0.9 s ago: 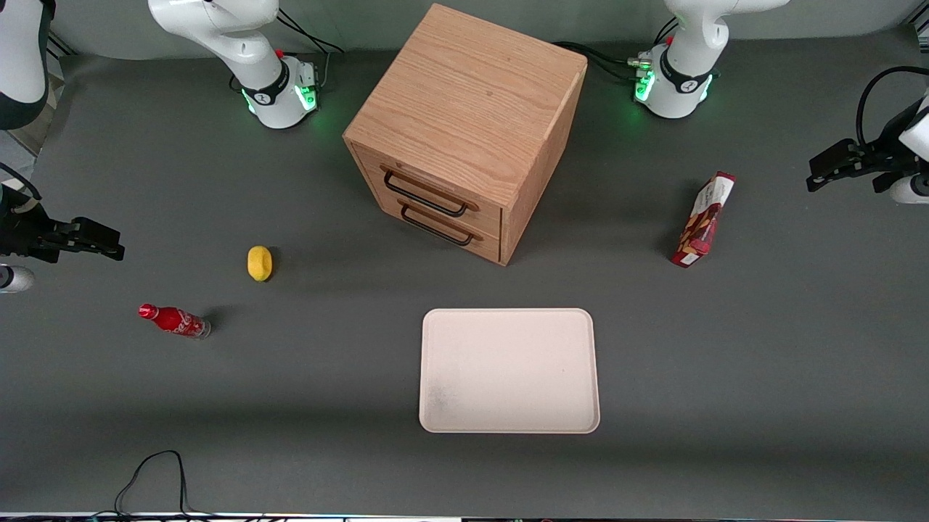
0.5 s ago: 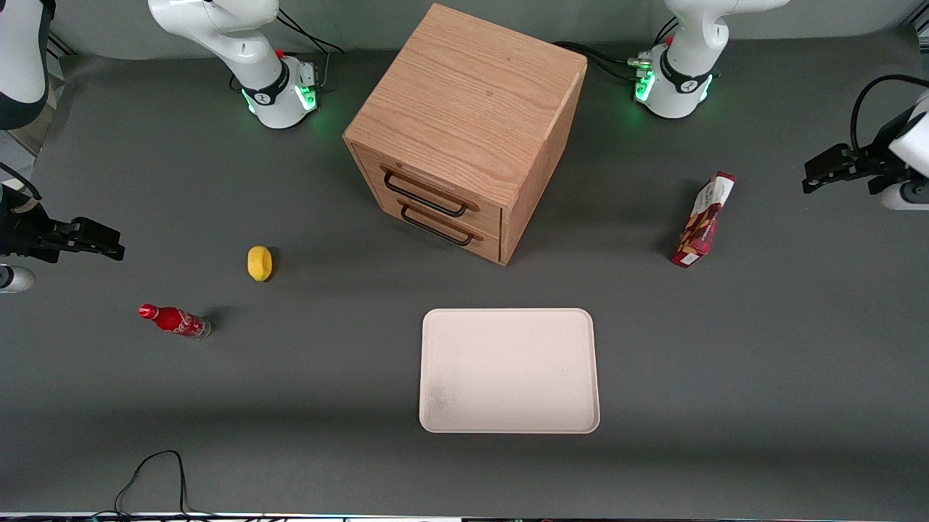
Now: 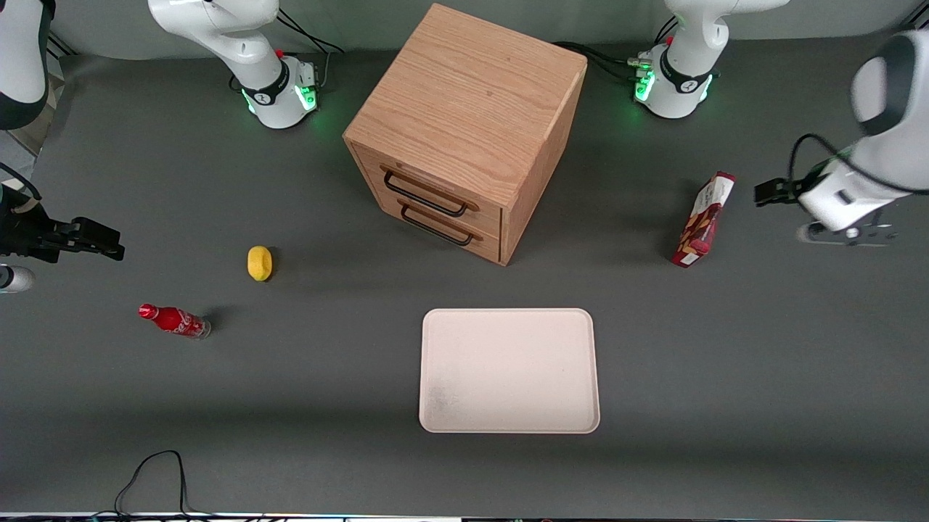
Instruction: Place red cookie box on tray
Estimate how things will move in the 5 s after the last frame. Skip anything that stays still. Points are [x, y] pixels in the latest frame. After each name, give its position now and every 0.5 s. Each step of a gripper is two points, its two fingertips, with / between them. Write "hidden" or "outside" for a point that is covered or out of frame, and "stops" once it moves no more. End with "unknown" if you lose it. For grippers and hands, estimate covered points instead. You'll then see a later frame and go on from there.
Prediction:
red cookie box: [703, 219] [703, 219] [703, 219] [706, 220] [722, 232] [702, 279] [633, 324] [584, 351] [578, 360] stops
right gripper: [814, 236]/[867, 239] [722, 232]/[767, 240] [708, 224]/[738, 233] [700, 221]/[722, 230] [720, 241]/[743, 247] [701, 304]/[728, 306] [628, 353]/[652, 352] [574, 380]/[597, 378] [602, 383]/[639, 378] [712, 347]/[769, 335] [785, 303]/[848, 289]

